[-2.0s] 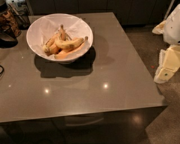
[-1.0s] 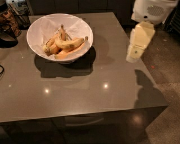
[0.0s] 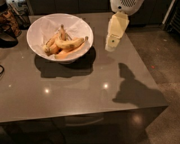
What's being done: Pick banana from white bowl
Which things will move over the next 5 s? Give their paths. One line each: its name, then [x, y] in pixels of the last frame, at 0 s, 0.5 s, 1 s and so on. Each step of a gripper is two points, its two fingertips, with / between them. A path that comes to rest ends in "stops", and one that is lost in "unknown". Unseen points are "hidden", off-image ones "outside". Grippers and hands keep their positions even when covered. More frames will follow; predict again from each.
white robot gripper with cream fingers: [110, 50]/[117, 14] [97, 51]/[103, 14] [83, 51]/[86, 15] [78, 47]/[81, 15] [71, 44]/[77, 15] [66, 43]/[73, 18] [61, 43]/[68, 21] [59, 43]/[65, 25] [58, 43]/[63, 28] [57, 44]/[62, 31] [58, 46]/[64, 34]

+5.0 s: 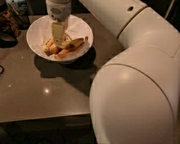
yellow banana with brown spots: [68, 42] [68, 42] [68, 42] [68, 42] [68, 42] [68, 43] [68, 43] [67, 43] [66, 43] [64, 41] [61, 37]
white robot gripper with cream fingers: [58, 46]/[64, 34] [58, 47]/[64, 36] [59, 49]/[64, 37] [59, 49]/[64, 38] [59, 50]/[64, 38] [59, 51]/[65, 39] [59, 52]/[65, 40] [60, 51]/[64, 42] [61, 50]/[64, 43] [61, 49]/[63, 43] [61, 46]/[63, 40]

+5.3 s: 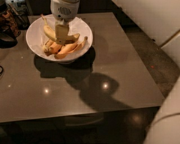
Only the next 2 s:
yellow banana with brown spots: [59, 34] [57, 34] [55, 34] [55, 38] [57, 44]
white robot gripper with cream fingers: [60, 44]/[63, 38] [59, 44]/[61, 37] [56, 44]/[58, 38] [54, 49]/[57, 42] [55, 56]/[58, 48]

